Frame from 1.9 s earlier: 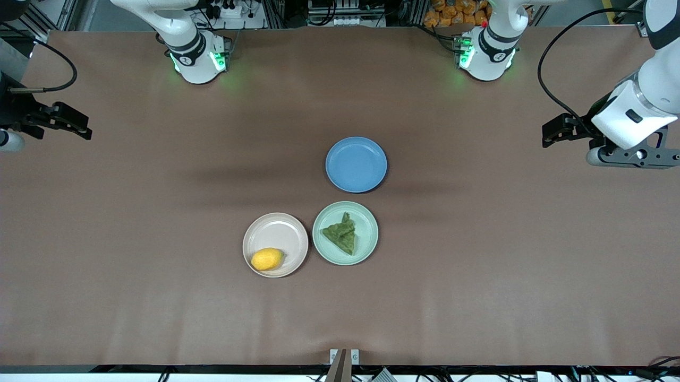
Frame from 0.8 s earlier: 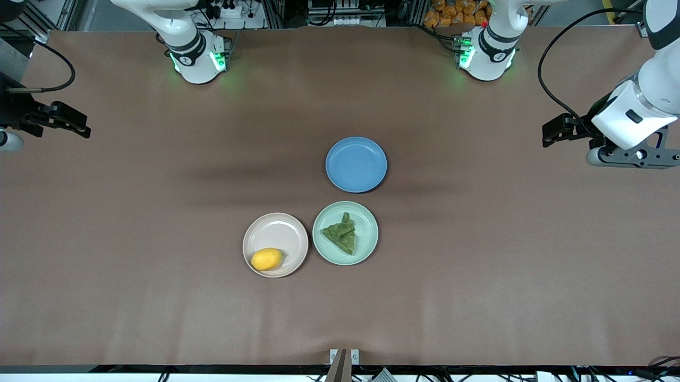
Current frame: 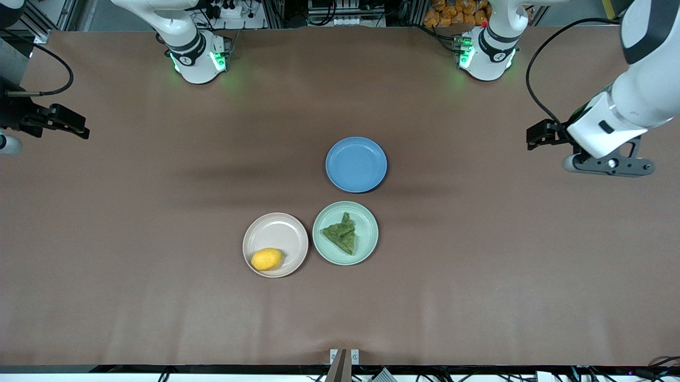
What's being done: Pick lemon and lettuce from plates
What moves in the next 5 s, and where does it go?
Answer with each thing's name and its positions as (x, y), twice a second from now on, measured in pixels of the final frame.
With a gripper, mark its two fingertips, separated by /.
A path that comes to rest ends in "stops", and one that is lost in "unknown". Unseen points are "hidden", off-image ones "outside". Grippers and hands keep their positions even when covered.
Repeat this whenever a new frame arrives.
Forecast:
robot's left gripper: (530, 147)/(572, 150) (499, 152)/(538, 158) (455, 172)/(491, 181) (405, 195)/(436, 207) (368, 210)/(396, 221) (348, 225)/(375, 233) (337, 233)/(365, 239) (334, 234)/(361, 237) (338, 237)/(353, 238) (345, 238)/(345, 238) (345, 237)/(345, 237)
robot's right gripper: (44, 134)/(87, 135) (50, 140)/(92, 141) (54, 143)/(95, 144) (58, 146)/(99, 147) (78, 154)/(114, 156) (99, 171)/(134, 172) (136, 200)/(170, 199) (182, 232)/(214, 229) (209, 257)/(239, 253) (223, 270)/(252, 267) (246, 267)/(274, 267)

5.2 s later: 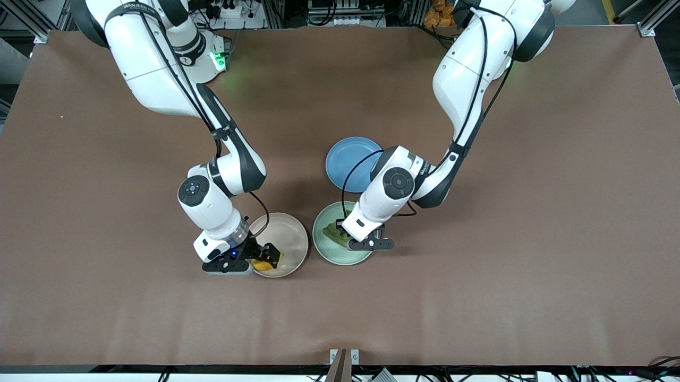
yellow lemon: (267, 259) (267, 259) (267, 259) (263, 259) (260, 258) (251, 256) (226, 251) (193, 246) (166, 239) (145, 238) (148, 238)
green lettuce leaf: (340, 232) (356, 226) (382, 221) (424, 218) (467, 215) (496, 212) (491, 210) (495, 212) (490, 218) (492, 224) (492, 225)
robot's left gripper: (347, 234)/(348, 234) (361, 226)/(361, 226) (386, 223)/(386, 223) (423, 220)/(424, 220) (474, 214)/(474, 214) (498, 215)/(499, 215) (494, 214)/(494, 214) (498, 214)/(499, 214) (493, 218)/(503, 217) (485, 220)/(514, 218) (485, 221)/(516, 220)
robot's right gripper: (247, 266)/(275, 266) (255, 263)/(282, 262) (257, 263)/(280, 263) (259, 262)/(282, 263) (259, 262)/(282, 263) (245, 258)/(269, 262) (214, 246)/(239, 253) (185, 241)/(211, 248) (159, 237)/(184, 241) (136, 236)/(162, 239) (128, 236)/(153, 237)

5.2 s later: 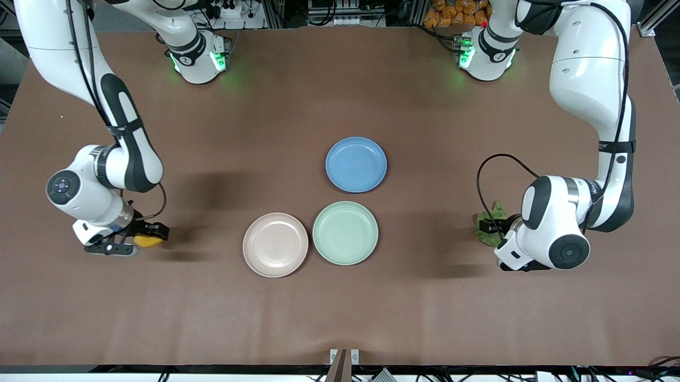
robot's left gripper: (486, 222)/(517, 220) (489, 224)/(520, 222) (501, 227)/(534, 224) (519, 220)/(554, 219) (533, 193)/(571, 192) (551, 160)/(592, 160) (566, 136)/(611, 136) (574, 130)/(619, 131) (571, 130)/(616, 131) (569, 138)/(613, 138) (568, 138)/(612, 138)
robot's right gripper: (141, 236)/(166, 238) (151, 237)/(175, 237) (134, 237)/(159, 235) (146, 238)/(171, 234) (146, 238)/(174, 233) (146, 233)/(174, 228) (139, 225)/(167, 219) (140, 220)/(168, 214) (140, 206)/(168, 201) (131, 192)/(159, 187) (120, 182)/(148, 177)

